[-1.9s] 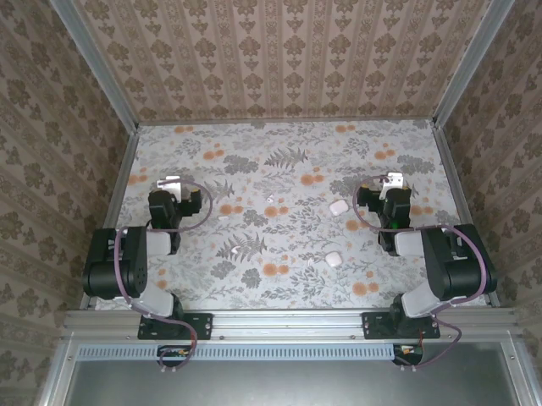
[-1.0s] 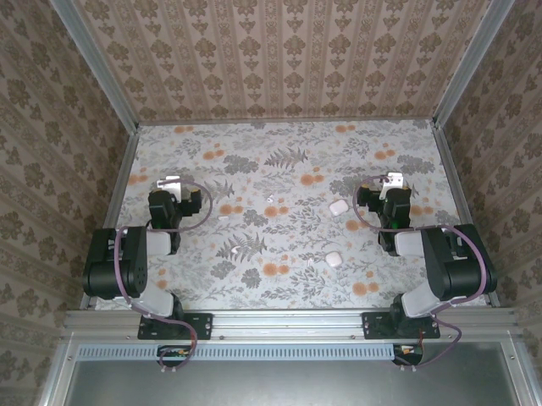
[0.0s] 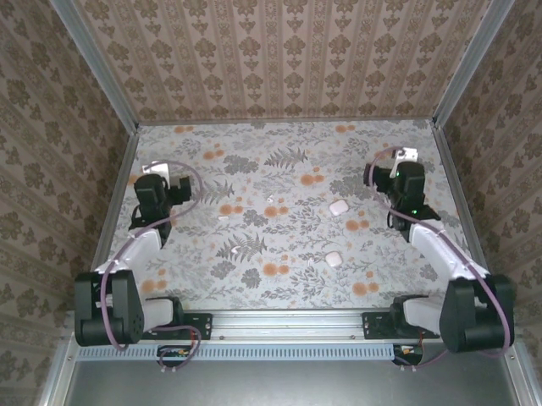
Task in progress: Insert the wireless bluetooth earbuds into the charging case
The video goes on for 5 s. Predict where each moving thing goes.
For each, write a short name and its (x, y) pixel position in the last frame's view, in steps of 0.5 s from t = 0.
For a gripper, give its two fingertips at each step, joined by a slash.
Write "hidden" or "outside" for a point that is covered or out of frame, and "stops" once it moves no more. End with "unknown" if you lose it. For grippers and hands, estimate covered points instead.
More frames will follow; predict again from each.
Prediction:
white charging case: (334, 260) (334, 260) hidden hidden (334, 260) (333, 259) hidden hidden (310, 196) (309, 195) (302, 178)
robot's left gripper: (149, 182)/(181, 178) (150, 204)/(182, 196) (215, 236)/(240, 235) (241, 226)/(265, 228) (235, 222)/(261, 224) (234, 223)/(259, 224) (244, 208)/(269, 212) (284, 200)/(302, 216) (304, 194)/(317, 207) (310, 196)/(315, 200) (295, 181)/(297, 183)
robot's right gripper: (373, 166)/(405, 170) (356, 215)/(385, 220) (333, 254)/(356, 253) (326, 268)/(348, 265) (321, 265)/(342, 260) (325, 262)/(337, 258) (319, 243)/(331, 241) (311, 202)/(322, 207) (307, 194)/(317, 201) (306, 192)/(316, 199) (321, 174)/(332, 184)

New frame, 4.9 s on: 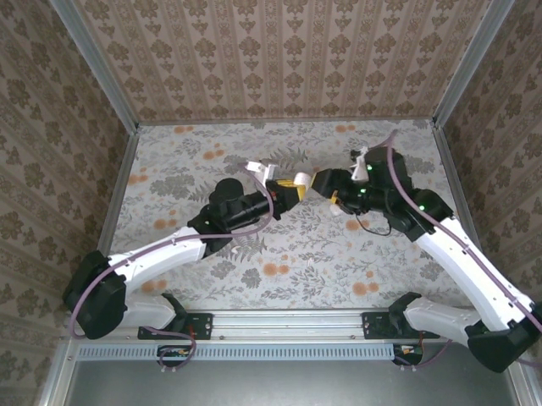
white charging case: (302, 181) (303, 168) (305, 162) (306, 165) (301, 172) (292, 183) (288, 186) (287, 186) (286, 185) (287, 192) (278, 194)
robot's left gripper: (301, 185)/(303, 187) (295, 170)/(296, 172) (305, 167)/(305, 167) (308, 169)/(308, 170) (291, 177)/(294, 181) (272, 182)/(276, 194) (285, 189)/(288, 198) (287, 186)/(289, 195) (287, 190)/(288, 191) (285, 198)/(286, 199) (279, 202)/(279, 204)
robot's right gripper: (312, 184)/(325, 193) (315, 164)/(322, 170) (310, 164)/(314, 168) (308, 159)/(309, 161) (305, 166)/(306, 167) (295, 179)/(296, 177) (288, 185)/(289, 182) (287, 184)/(288, 181) (287, 182)/(288, 178) (286, 182)/(288, 177) (285, 176)/(290, 173)

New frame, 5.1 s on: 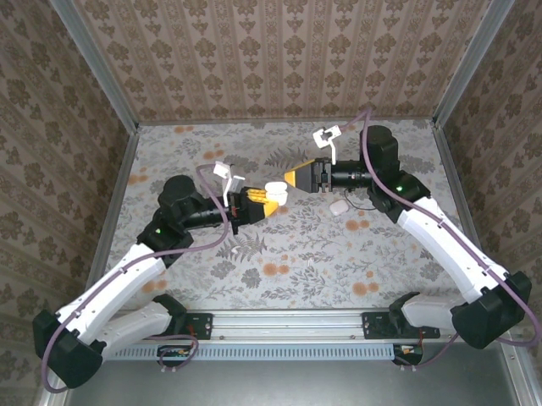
white charging case: (276, 194) (256, 194) (240, 203) (228, 211) (219, 217) (215, 221) (215, 222) (213, 217) (210, 209) hidden hidden
robot's left gripper: (275, 200)/(275, 202) (255, 201)/(255, 202) (242, 210)/(243, 211) (227, 217)/(228, 218) (217, 225)/(219, 226) (215, 227)/(216, 228) (214, 229)/(215, 231) (211, 227)/(213, 228) (209, 215)/(211, 216) (197, 196)/(199, 196) (188, 182)/(189, 181)
robot's right gripper: (286, 176)/(291, 172) (294, 179)/(302, 176) (290, 206)/(302, 205) (251, 213)/(265, 211) (222, 218)/(231, 212) (215, 222)/(223, 214) (215, 225)/(223, 216) (214, 208)/(223, 200) (197, 175)/(209, 173) (199, 175)/(211, 175) (218, 169)/(230, 170)

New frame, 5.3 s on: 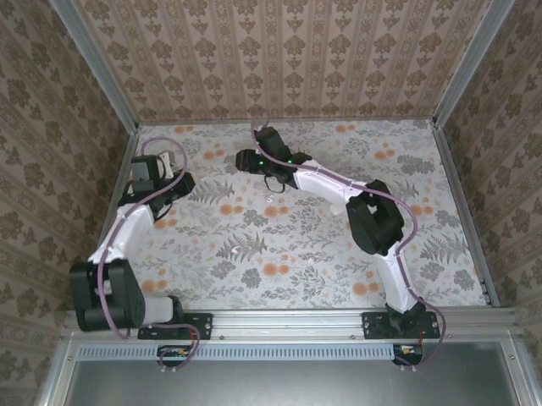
white charging case: hidden hidden hidden hidden hidden hidden hidden (190, 201) (192, 202) (207, 204) (230, 210)
robot's left gripper: (190, 180)/(191, 180) (192, 167)/(194, 166) (195, 175)/(196, 174) (202, 179)/(204, 178) (218, 195)/(220, 194) (231, 201)/(233, 201) (191, 197)/(193, 197) (189, 204)/(191, 204) (192, 208)/(194, 208) (203, 208)/(205, 208) (234, 217)/(235, 218)
robot's right gripper: (239, 161)/(251, 162) (260, 166)/(273, 167) (266, 165)/(279, 166) (267, 166)/(280, 167) (269, 171)/(282, 172) (271, 181)/(284, 182) (235, 192)/(247, 191) (234, 203)/(245, 199) (239, 201)/(243, 199) (252, 210)/(253, 209) (284, 241)/(286, 239)

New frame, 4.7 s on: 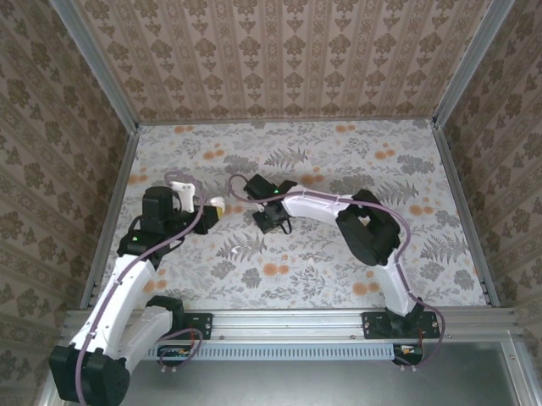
white charging case: (217, 205) (239, 213) (243, 217) (246, 221) (240, 228) (249, 231) (253, 230) (263, 227) (269, 224) (267, 221) (260, 222)
white earbud: hidden (294, 245) (294, 245) hidden hidden hidden (305, 246) stops
robot's left gripper: (216, 210)/(218, 211) (237, 218)/(238, 219) (241, 223)/(243, 224) (244, 226)/(246, 227) (239, 233)/(240, 233) (247, 235)/(248, 236) (251, 234)/(252, 236) (264, 229)/(264, 231) (267, 230)/(268, 232) (266, 229)/(267, 230) (257, 226)/(259, 227)
robot's right gripper: (268, 223)/(268, 223) (292, 240)/(300, 233) (307, 241)/(318, 240) (292, 242)/(302, 240) (288, 244)/(297, 241) (296, 245)/(299, 244) (299, 235)/(312, 233) (283, 225)/(287, 224) (273, 221)/(277, 220) (273, 219)/(279, 218) (300, 229)/(309, 229)

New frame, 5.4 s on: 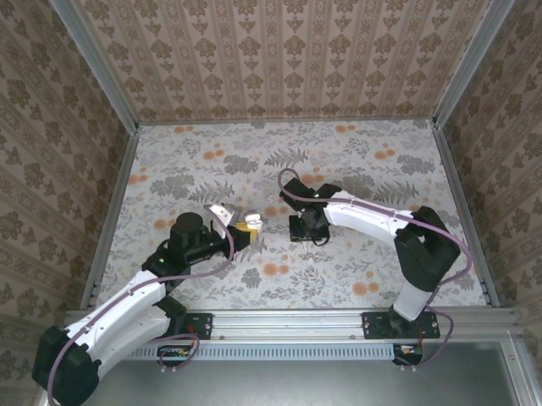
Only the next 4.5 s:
white charging case: (253, 223) (253, 223) (253, 224) (254, 225) (257, 223) (260, 222) (271, 217) (275, 219) stops
white earbud: (305, 246) (305, 246) (305, 247) (304, 249) (310, 250) hidden (274, 213) stops
robot's left gripper: (252, 229)/(254, 230) (251, 229)/(253, 230) (252, 232)/(254, 233) (252, 231)/(253, 232) (255, 230)/(256, 231) (258, 227)/(259, 229) (269, 223)/(270, 225) (275, 227)/(275, 229) stops
robot's right gripper: (298, 238)/(308, 237) (296, 241)/(306, 240) (299, 243)/(308, 242) (301, 246)/(309, 245) (306, 246)/(309, 246) (303, 221)/(304, 221) (278, 209)/(279, 208) (274, 206)/(274, 205) stops

